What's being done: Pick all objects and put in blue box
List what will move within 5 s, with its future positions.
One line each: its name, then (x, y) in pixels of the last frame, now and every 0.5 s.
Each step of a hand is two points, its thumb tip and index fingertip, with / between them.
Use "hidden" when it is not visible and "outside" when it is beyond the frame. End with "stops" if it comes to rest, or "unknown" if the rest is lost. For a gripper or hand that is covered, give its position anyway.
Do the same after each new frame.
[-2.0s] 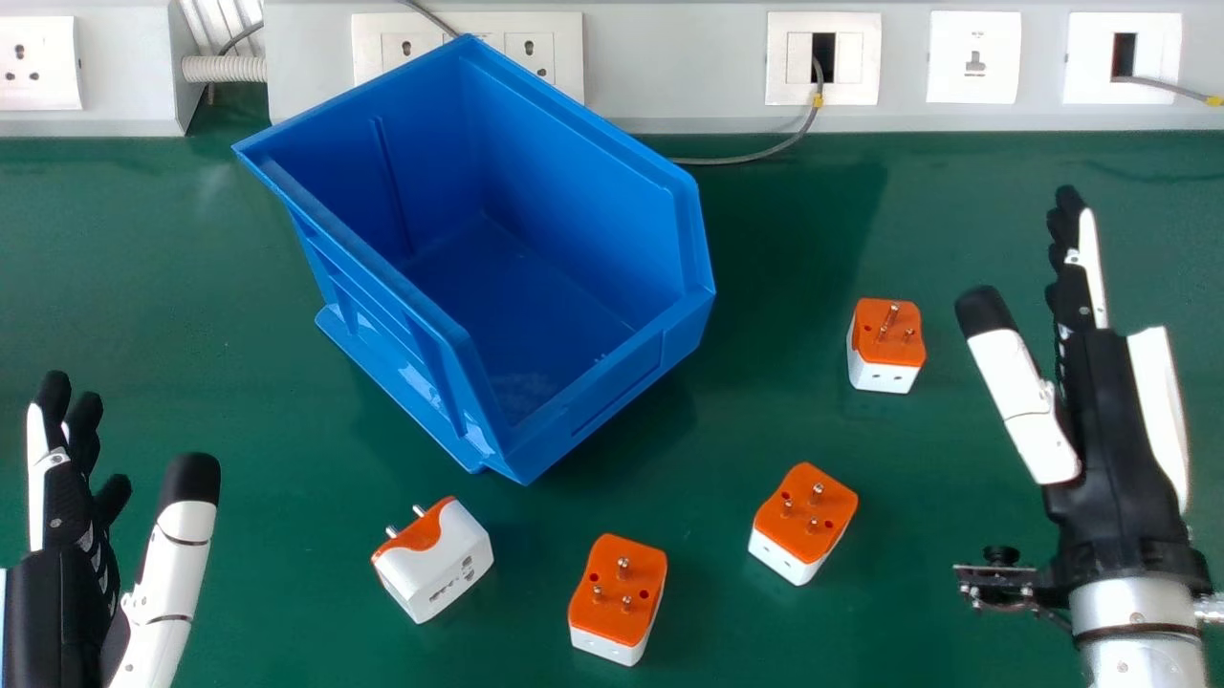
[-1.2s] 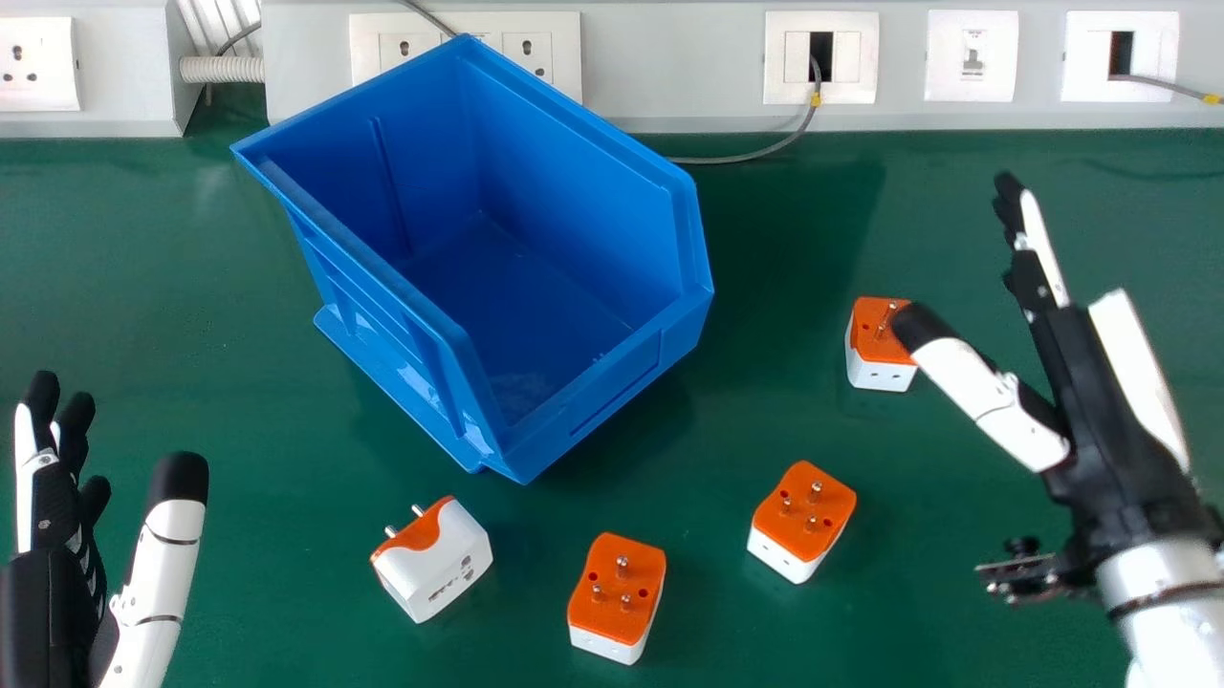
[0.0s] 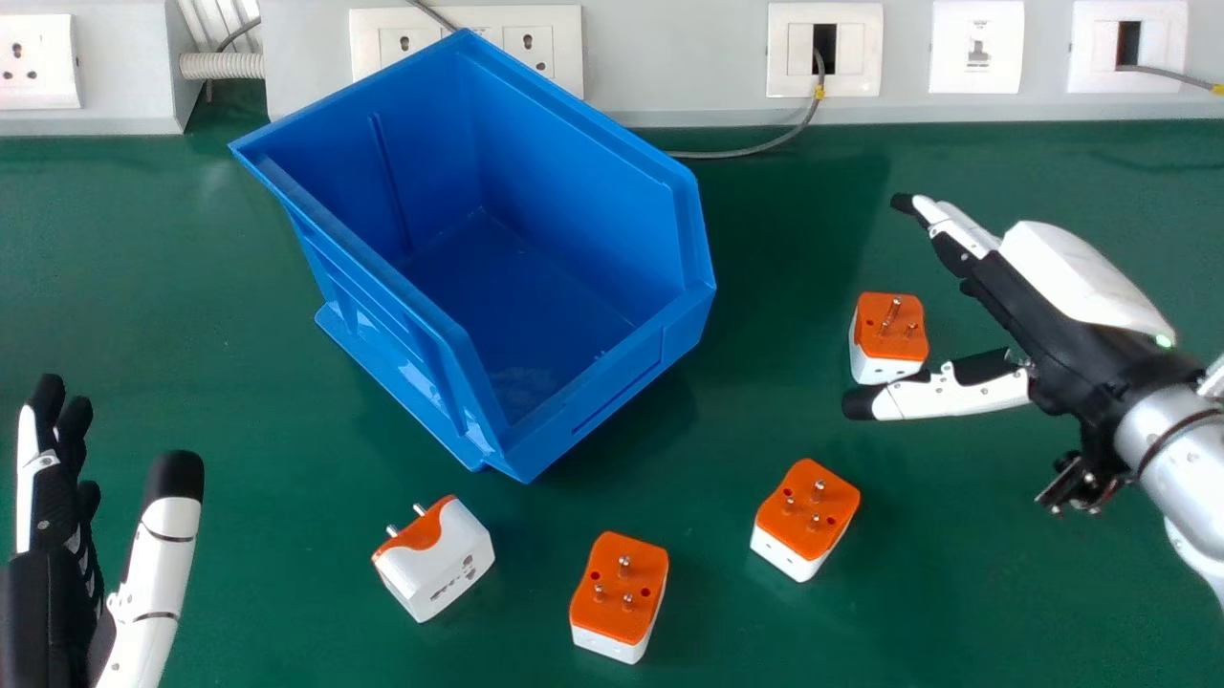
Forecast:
left robot hand: (178, 462)/(50, 382) (174, 459)/(44, 380) (176, 460)/(63, 380) (170, 464)/(58, 383) (166, 466)/(56, 387) (164, 468)/(56, 389) (160, 468)/(48, 387) (160, 471)/(46, 391) (153, 477)/(39, 396) (140, 485)/(27, 403) (145, 491)/(36, 411)
right robot hand: (851, 403)/(897, 201) (865, 415)/(887, 216) (882, 407)/(884, 218) (887, 417)/(884, 239) (888, 423)/(884, 250) (889, 428)/(881, 260) (888, 439)/(866, 279) (883, 438)/(858, 286) (881, 435)/(857, 283) (885, 422)/(866, 269) (889, 415)/(874, 266)

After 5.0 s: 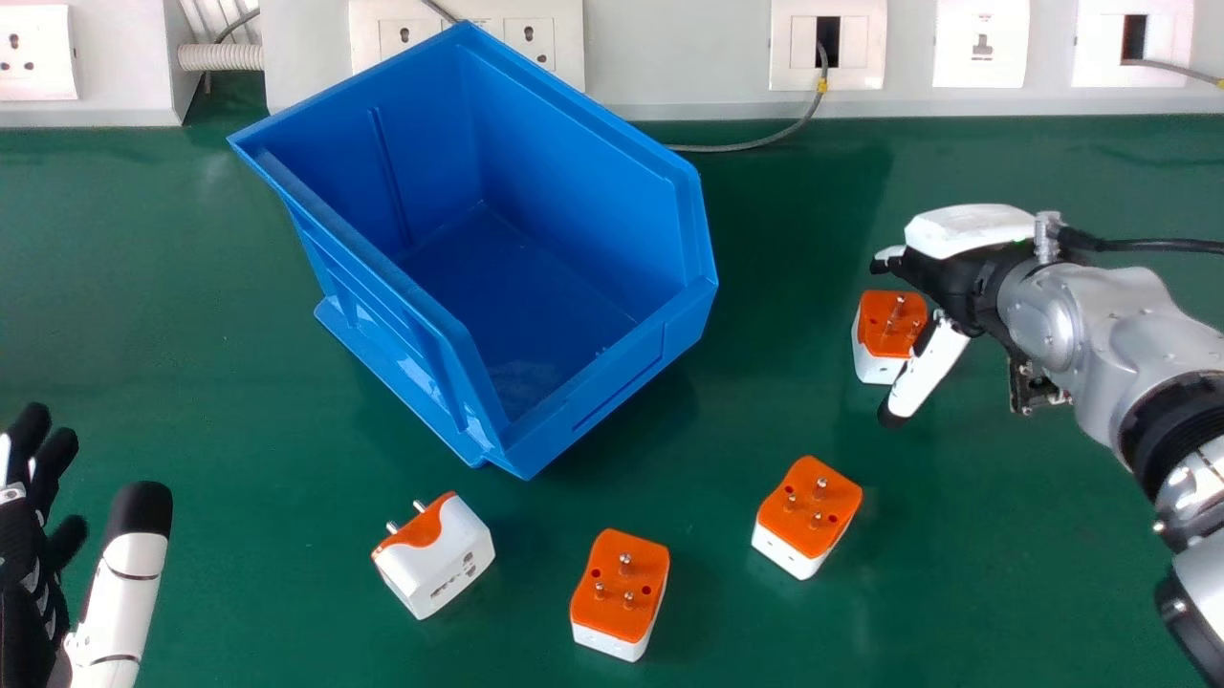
orange and white plug adapter: (889, 338) (889, 338) (889, 338) (891, 346) (902, 355) (905, 357) (904, 357) (901, 357) (904, 354) (912, 328) (884, 294)
left robot hand: (145, 491)/(36, 411) (145, 495)/(42, 415) (138, 495)/(31, 411) (136, 505)/(21, 420) (136, 503)/(16, 416) (135, 502)/(16, 413) (135, 499)/(17, 410) (139, 494)/(20, 408) (147, 493)/(26, 406) (157, 485)/(39, 402) (169, 470)/(54, 387)
right robot hand: (889, 415)/(874, 266) (889, 411)/(876, 264) (889, 409)/(874, 269) (905, 398)/(889, 294) (911, 391)/(900, 307) (912, 389)/(902, 309) (911, 389)/(899, 309) (907, 391)/(894, 311) (910, 387)/(896, 307) (915, 359)/(903, 277) (893, 326)/(874, 237)

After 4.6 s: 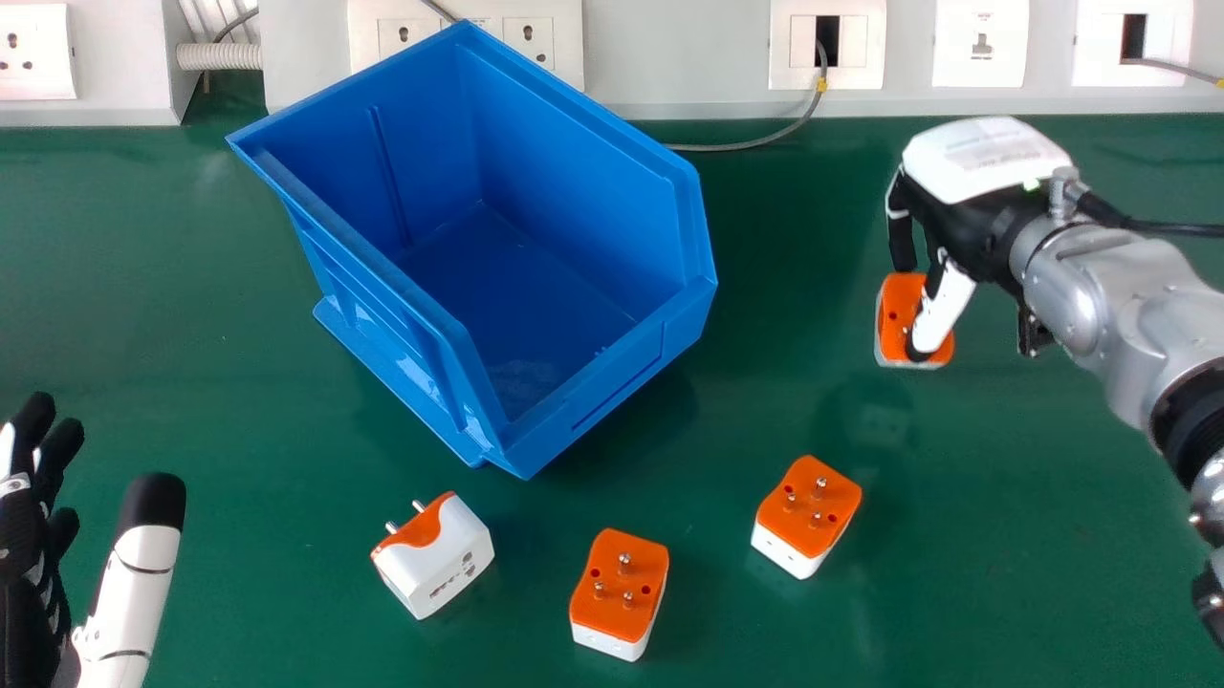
orange and white plug adapter: (914, 321) (877, 287) (840, 252) (790, 265) (741, 278) (687, 286) (614, 275) (541, 264) (548, 289) (554, 313) (560, 338)
left robot hand: (159, 484)/(42, 401) (171, 466)/(56, 383) (184, 449)/(71, 365) (186, 448)/(74, 365) (188, 448)/(78, 365) (189, 448)/(81, 365) (189, 449)/(83, 365) (189, 451)/(86, 365) (186, 461)/(84, 374) (182, 470)/(81, 383) (178, 480)/(78, 392)
right robot hand: (916, 352)/(905, 269) (887, 320)/(866, 229) (859, 289)/(828, 189) (818, 302)/(776, 200) (778, 316)/(724, 211) (729, 323)/(667, 219) (644, 306)/(589, 212) (558, 289)/(511, 206) (563, 314)/(516, 233) (567, 340)/(522, 260) (572, 365)/(528, 287)

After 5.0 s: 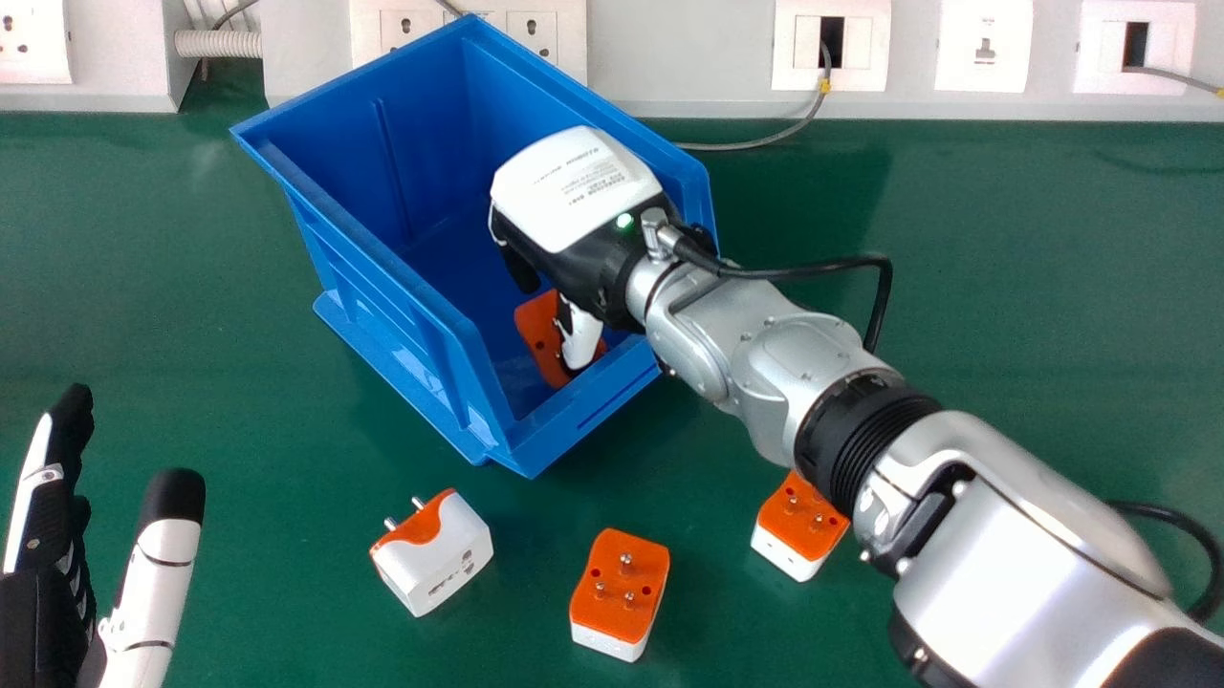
orange and white plug adapter: (560, 338) (527, 336) (493, 334) (486, 333) (486, 333) (486, 333) (486, 333) (485, 336) stops
left robot hand: (178, 480)/(78, 392) (180, 479)/(82, 391) (182, 478)/(86, 390) (180, 470)/(84, 382) (184, 461)/(86, 373) (195, 449)/(92, 357) (196, 436)/(95, 346) (194, 438)/(92, 348) (191, 442)/(89, 354) (190, 443)/(83, 356) (193, 440)/(78, 352)
right robot hand: (572, 365)/(528, 287) (557, 371)/(514, 274) (541, 376)/(499, 262) (541, 365)/(472, 204) (520, 308)/(444, 143) (497, 220)/(398, 15) (587, 256)/(521, 22) (686, 352)/(672, 94) (739, 454)/(799, 203) (758, 543)/(845, 324) (761, 610)/(849, 411)

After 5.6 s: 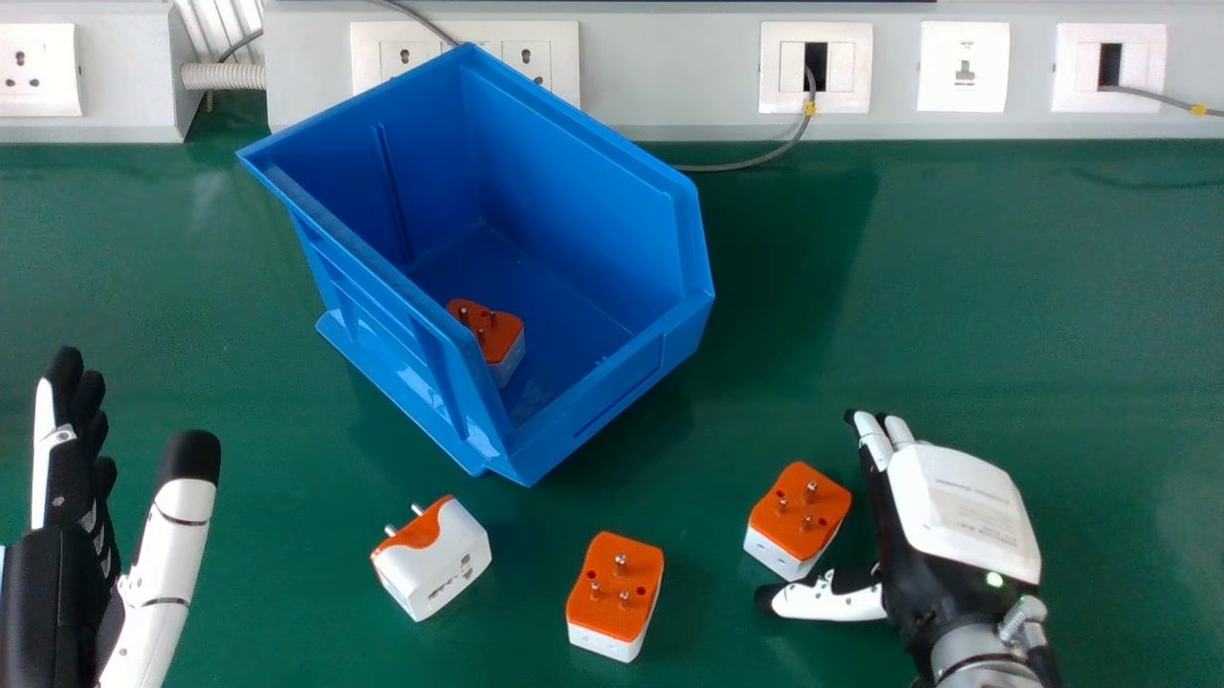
orange and white plug adapter: (798, 520) (796, 513) (797, 508) (795, 508) (791, 507) (786, 503) (785, 503) (784, 502) (782, 501) (783, 493) (786, 478)
right robot hand: (761, 598)/(849, 415) (764, 573)/(848, 400) (763, 576)/(840, 412) (760, 587)/(830, 430) (756, 585)/(824, 435) (753, 577)/(813, 438) (748, 570)/(812, 438) (743, 562)/(811, 438) (738, 556)/(809, 438) (755, 551)/(807, 433) (782, 539)/(803, 426)

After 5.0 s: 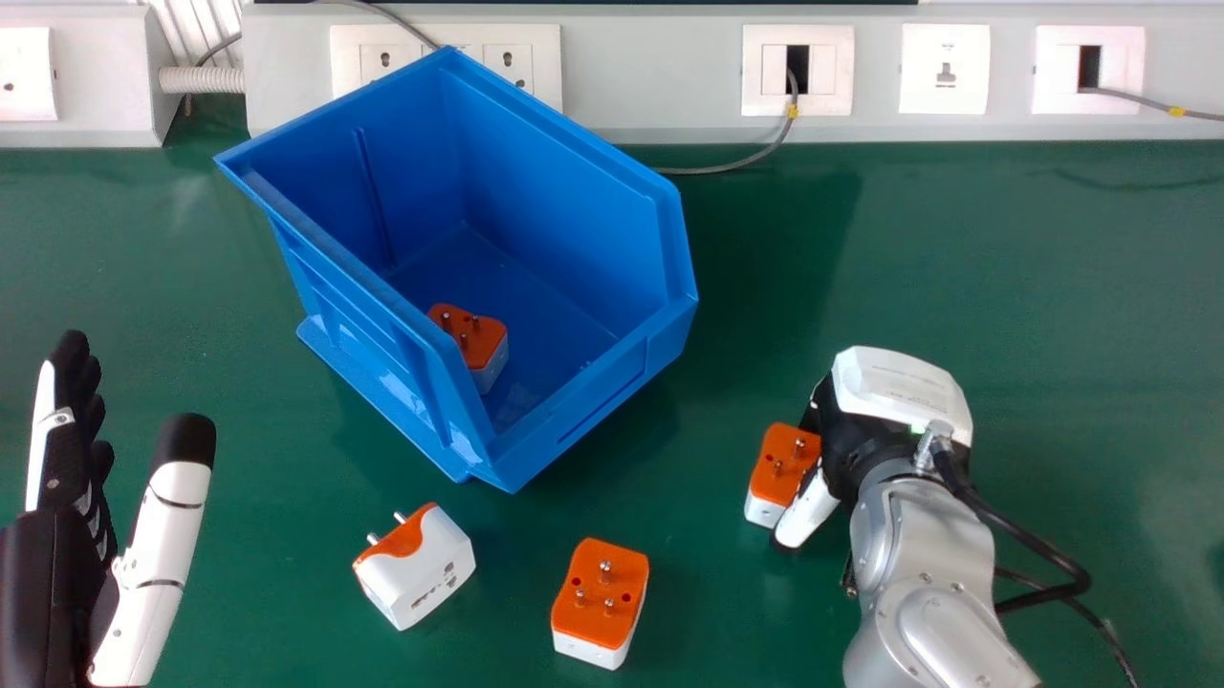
orange and white plug adapter: (786, 478) (767, 488) (740, 503) (730, 519) (732, 518) (742, 478) (744, 420) (710, 351) (638, 266) (558, 203) (518, 204)
left robot hand: (189, 424)/(73, 338) (186, 432)/(71, 346) (187, 432)/(73, 348) (188, 430)/(73, 346) (189, 422)/(75, 336) (190, 416)/(77, 329) (193, 419)/(80, 332) (196, 421)/(83, 334) (198, 420)/(85, 333) (199, 416)/(89, 327) (199, 413)/(94, 323)
right robot hand: (782, 539)/(803, 426) (763, 552)/(783, 437) (738, 570)/(753, 451) (732, 590)/(743, 465) (736, 589)/(743, 462) (747, 554)/(752, 419) (751, 502)/(751, 355) (723, 432)/(714, 278) (653, 349)/(640, 194) (579, 285)/(561, 132) (541, 279)/(522, 138)

